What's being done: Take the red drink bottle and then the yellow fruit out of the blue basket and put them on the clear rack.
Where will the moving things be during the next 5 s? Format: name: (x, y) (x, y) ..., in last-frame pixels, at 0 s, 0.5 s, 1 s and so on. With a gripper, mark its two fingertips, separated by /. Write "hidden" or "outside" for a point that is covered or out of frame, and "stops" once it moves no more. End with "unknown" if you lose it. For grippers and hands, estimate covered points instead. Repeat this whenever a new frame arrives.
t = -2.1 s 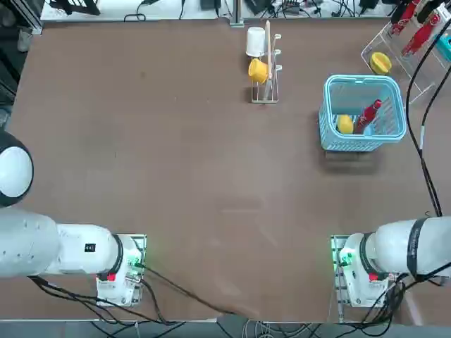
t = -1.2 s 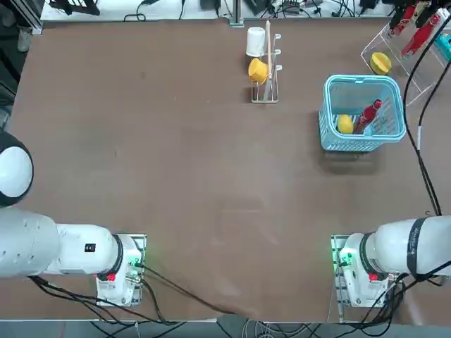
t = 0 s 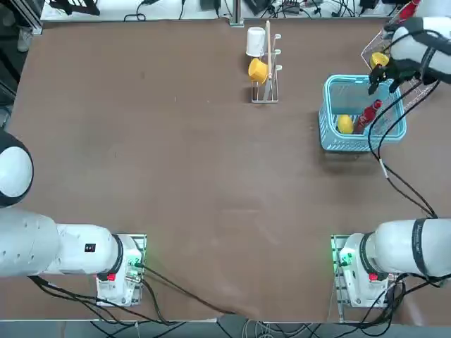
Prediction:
red drink bottle: (366, 118) (366, 118) (366, 118) (366, 118) (366, 118) (366, 118) (367, 117) (368, 115) (383, 92) (406, 64) (430, 55)
right gripper: (371, 92)/(392, 91) (369, 101)/(389, 99) (367, 105)/(385, 104) (367, 107)/(384, 106) (368, 108)/(383, 107) (369, 108)/(383, 109) (370, 107)/(383, 108) (371, 105)/(383, 106) (387, 78)/(400, 79) (412, 48)/(425, 48) (440, 40)/(450, 41)

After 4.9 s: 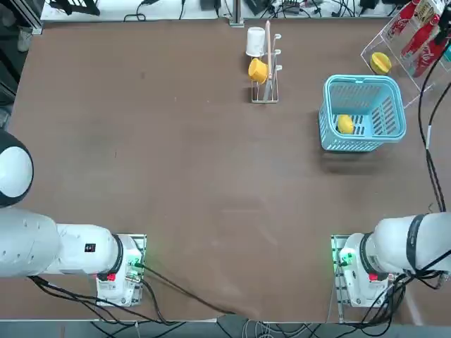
red drink bottle: (428, 56) (435, 50) (434, 54) (437, 62) (437, 62) (438, 63) (438, 65) (438, 65) (438, 65) hidden (438, 65)
right gripper: (438, 41)/(450, 42) (447, 38)/(450, 39) (444, 44)/(450, 45) (447, 50)/(450, 51) (447, 51)/(450, 52) (447, 50)/(450, 52) (447, 49)/(450, 51) (441, 29)/(450, 30) (391, 49)/(414, 46) (371, 86)/(392, 83) (359, 105)/(378, 101)

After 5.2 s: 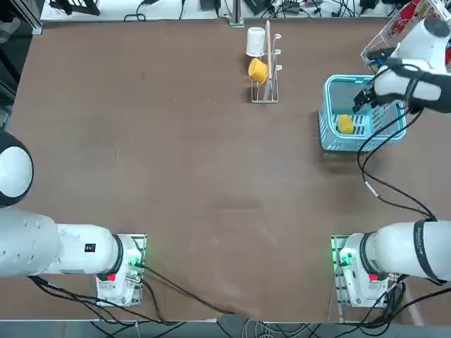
yellow lemon-like fruit: (345, 125) (345, 125) (345, 125) (345, 125) (345, 125) (345, 125) (345, 122) (344, 118) (357, 112) (390, 85) (396, 74)
right gripper: (354, 111)/(372, 107) (349, 116)/(366, 114) (344, 121)/(360, 121) (340, 125)/(355, 127) (339, 126)/(354, 127) (338, 128)/(353, 127) (337, 125)/(352, 124) (336, 121)/(352, 120) (349, 115)/(364, 113) (381, 89)/(400, 83) (387, 78)/(405, 72)

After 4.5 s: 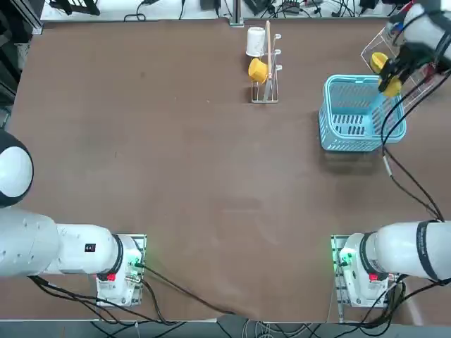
yellow lemon-like fruit: (390, 85) (396, 74) (402, 62) (403, 66) (402, 76) (402, 81) (403, 85) (404, 88) stops
right gripper: (381, 89)/(400, 83) (387, 78)/(405, 72) (392, 68)/(411, 60) (394, 72)/(411, 64) (395, 81)/(410, 74) (396, 85)/(410, 78) (396, 88)/(411, 81) (397, 91)/(412, 84) (395, 86)/(412, 80) (394, 73)/(413, 64) (394, 51)/(415, 43)

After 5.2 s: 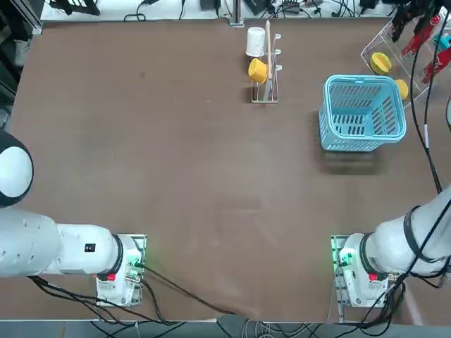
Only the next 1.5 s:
right gripper: (394, 39)/(416, 33) (394, 32)/(418, 29) (395, 25)/(420, 24) (395, 20)/(421, 21)

